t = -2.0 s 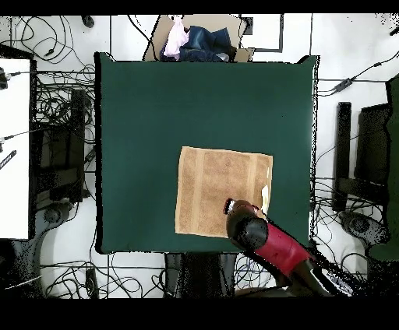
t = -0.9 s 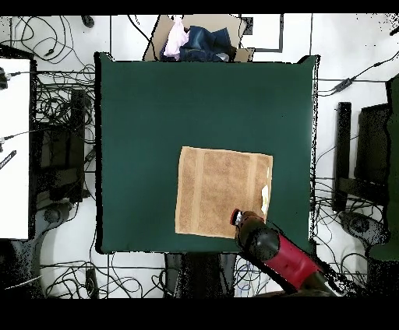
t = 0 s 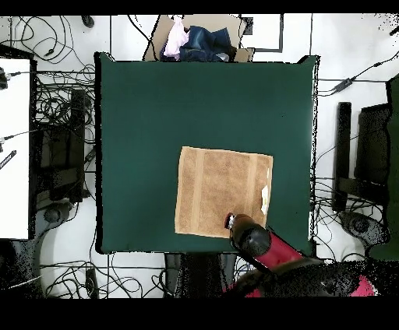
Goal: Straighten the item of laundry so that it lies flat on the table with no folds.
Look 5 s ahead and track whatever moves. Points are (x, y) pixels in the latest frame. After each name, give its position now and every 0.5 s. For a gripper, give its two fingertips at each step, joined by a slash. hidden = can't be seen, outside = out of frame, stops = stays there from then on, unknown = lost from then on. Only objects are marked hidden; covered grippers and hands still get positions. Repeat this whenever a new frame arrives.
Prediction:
gripper: (236, 219)/(236, 219) (238, 220)/(238, 220) (241, 222)/(241, 222) (246, 224)/(246, 224) (255, 218)/(255, 218) (264, 213)/(264, 213) (278, 209)/(278, 209) (283, 211)/(283, 211) (285, 205)/(285, 205) (281, 202)/(281, 202) (294, 201)/(294, 201)

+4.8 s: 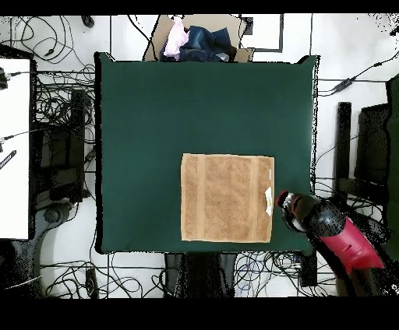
gripper: (288, 200)/(288, 200) (315, 206)/(315, 206) (319, 205)/(319, 205) (305, 189)/(305, 189) (298, 169)/(298, 169) (290, 158)/(290, 158) (287, 155)/(287, 155) (279, 153)/(279, 153) (270, 148)/(270, 148) (274, 153)/(274, 153) (285, 167)/(285, 167)

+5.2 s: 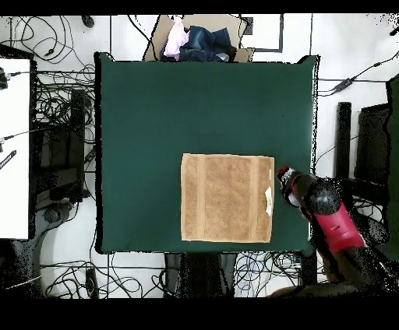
gripper: (284, 175)/(284, 175) (273, 183)/(273, 183) (265, 181)/(265, 181) (258, 181)/(258, 181) (258, 181)/(258, 181) (260, 182)/(260, 182) (271, 181)/(271, 181) (279, 177)/(279, 177) (283, 175)/(283, 175) (281, 177)/(281, 177) (283, 178)/(283, 178)

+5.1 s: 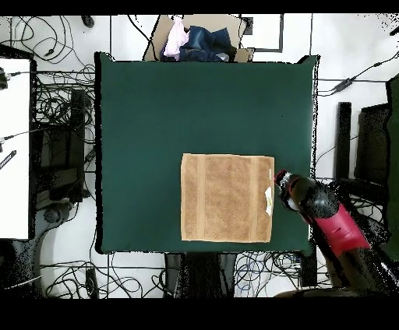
tan towel: (227, 198) (227, 198) (227, 198) (227, 198) (227, 198) (227, 196) (229, 191) (231, 186) stops
gripper: (283, 178)/(283, 178) (274, 177)/(274, 177) (267, 176)/(267, 176) (267, 176)/(267, 176) (267, 176)/(267, 176) (266, 171)/(266, 171) (266, 161)/(266, 161) (265, 152)/(265, 152) (265, 147)/(265, 147) (267, 145)/(267, 145) (285, 135)/(285, 135)

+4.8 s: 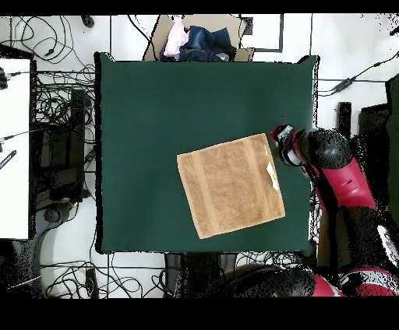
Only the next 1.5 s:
gripper: (280, 138)/(280, 138) (287, 129)/(287, 129) (283, 115)/(283, 115) (300, 103)/(300, 103)

